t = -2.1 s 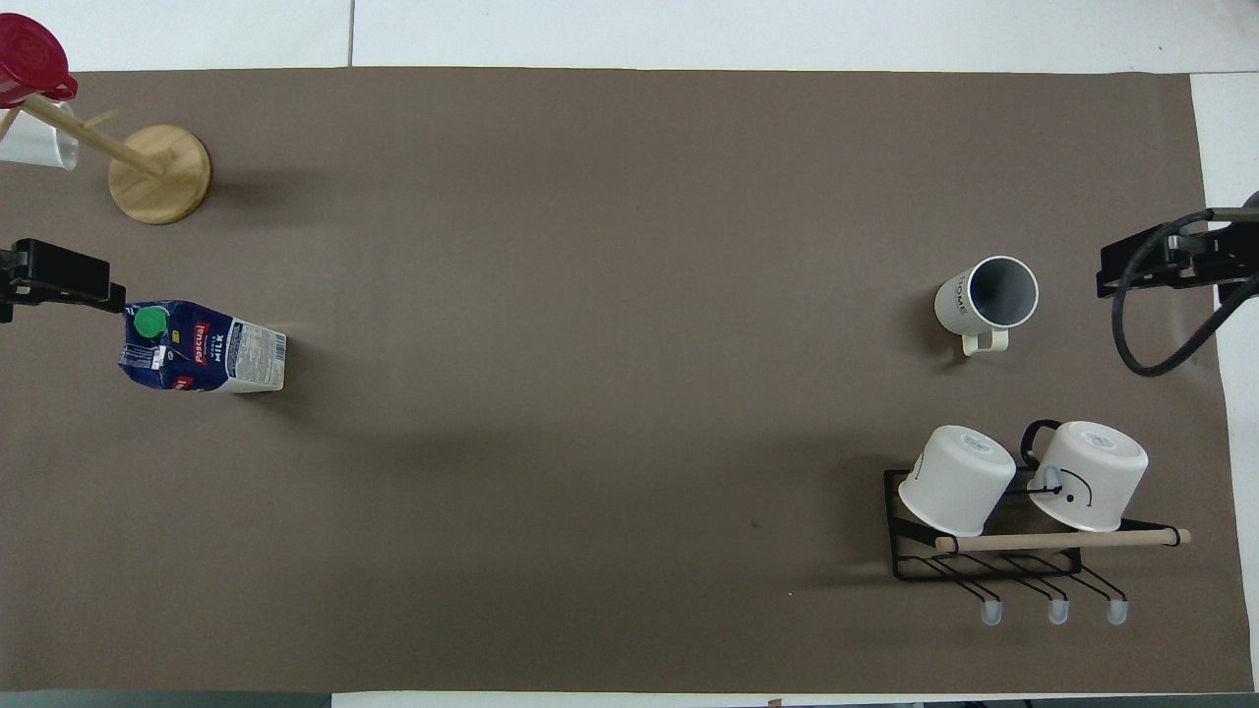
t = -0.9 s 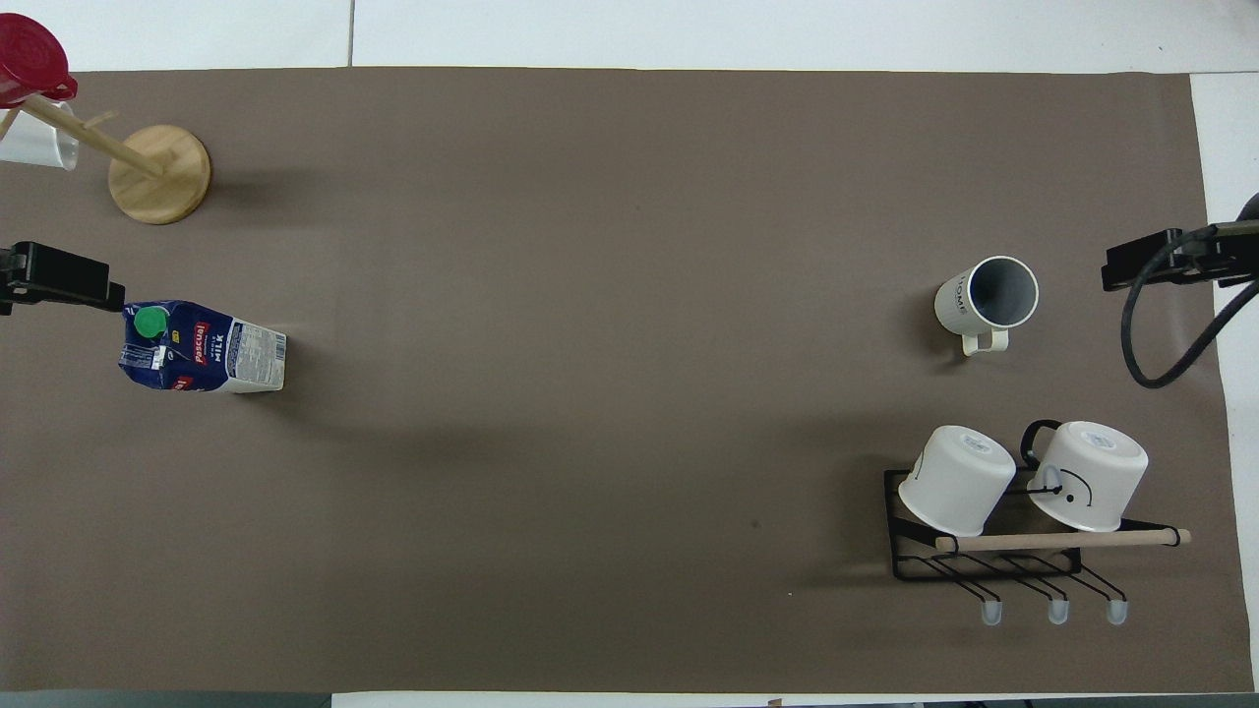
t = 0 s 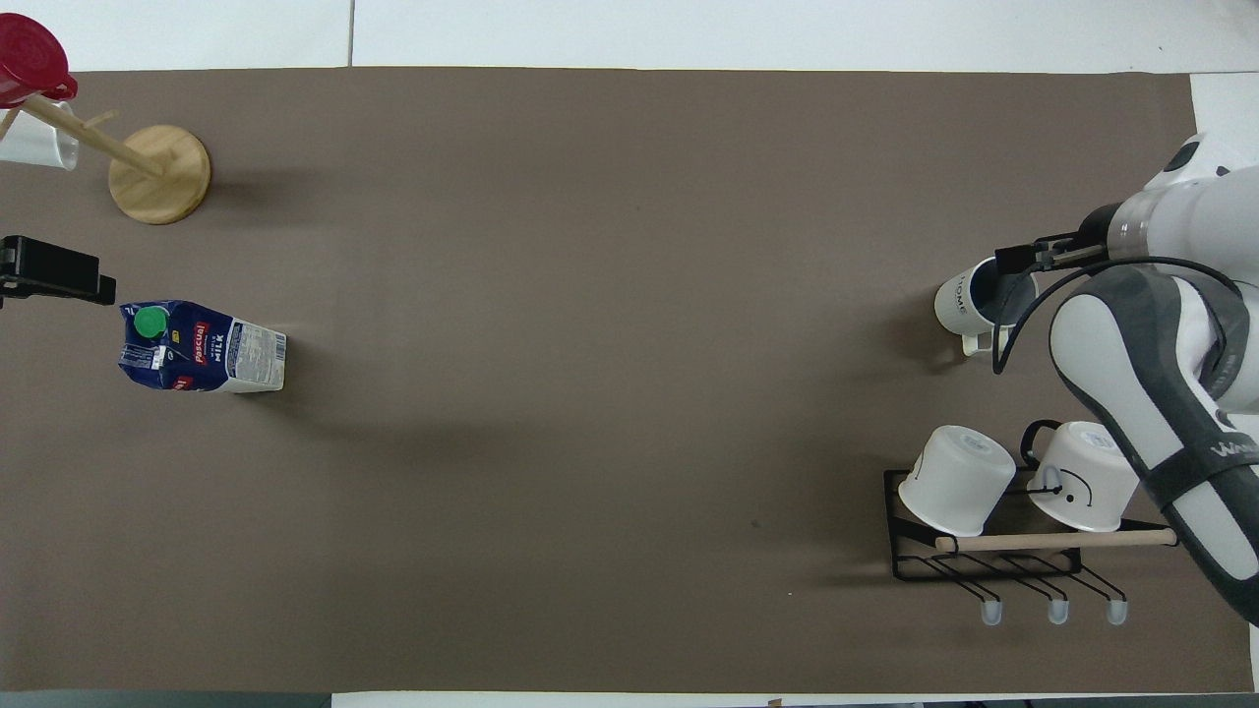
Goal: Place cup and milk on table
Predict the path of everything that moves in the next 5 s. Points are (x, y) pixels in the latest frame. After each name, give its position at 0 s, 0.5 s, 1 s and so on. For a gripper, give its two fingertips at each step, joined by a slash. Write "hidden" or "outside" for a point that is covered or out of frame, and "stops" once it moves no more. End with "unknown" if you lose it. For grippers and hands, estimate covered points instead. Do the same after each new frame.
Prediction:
white mug with dark interior: (988, 301) (988, 301) (988, 301) (987, 300) (963, 278) (819, 256) (714, 284) (667, 311) (660, 324) stops
blue milk carton with green cap: (203, 348) (203, 348) (203, 348) (203, 348) (203, 348) (203, 348) (204, 345) (162, 315) (192, 278) (304, 266) (430, 273)
robot's left gripper: (101, 290)/outside (103, 291)/outside (110, 288)/(7, 293) (167, 304)/(75, 310) (183, 318)/(98, 327) (193, 323)/(110, 332) (180, 331)/(140, 336) (138, 300)/(98, 303) (151, 252)/(108, 253) (253, 239)/(210, 241) (435, 245)/(396, 251)
robot's right gripper: (1080, 244)/(1004, 259) (1053, 258)/(983, 278) (1040, 268)/(981, 287) (1016, 271)/(995, 278) (1001, 254)/(998, 255) (854, 220)/(850, 222) (741, 263)/(738, 265) (692, 291)/(689, 293) (687, 305)/(684, 307) (731, 273)/(683, 300) (942, 203)/(860, 224)

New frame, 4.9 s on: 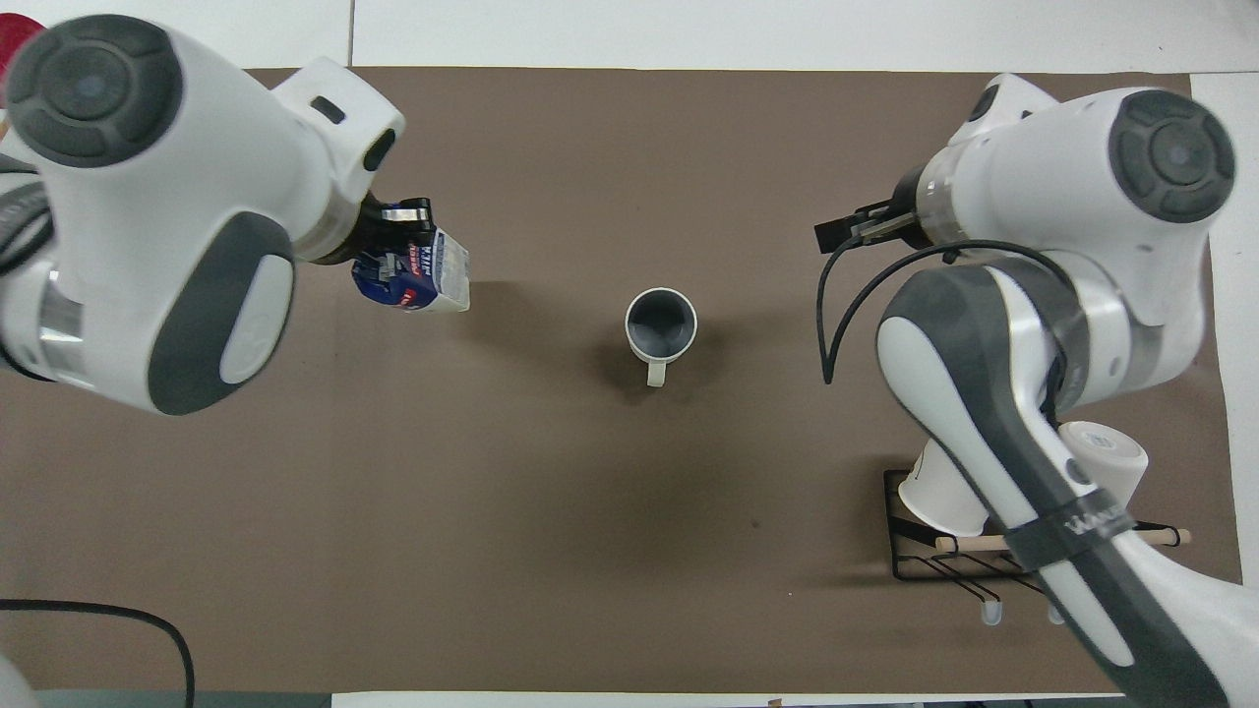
blue milk carton with green cap: (411, 267) (526, 299) (558, 313) (572, 324) hidden hidden (576, 332) stops
robot's left gripper: (403, 241)/(363, 246) (535, 275)/(498, 281) (570, 291)/(534, 296) (596, 317)/(560, 325) (595, 325)/(560, 333) (594, 323)/(558, 330) (609, 310)/(532, 325) (478, 285)/(380, 304) (265, 274)/(162, 286) (117, 282)/(8, 291) (120, 282)/(13, 292)
robot's right gripper: (909, 210)/(829, 234) (1094, 205)/(1000, 203) (1256, 296)/(1146, 277) outside/(1174, 281) outside/(1156, 271) outside/(1155, 260) (1252, 266)/(1138, 256) (1251, 267)/(1137, 257) (1244, 281)/(1132, 271) stops

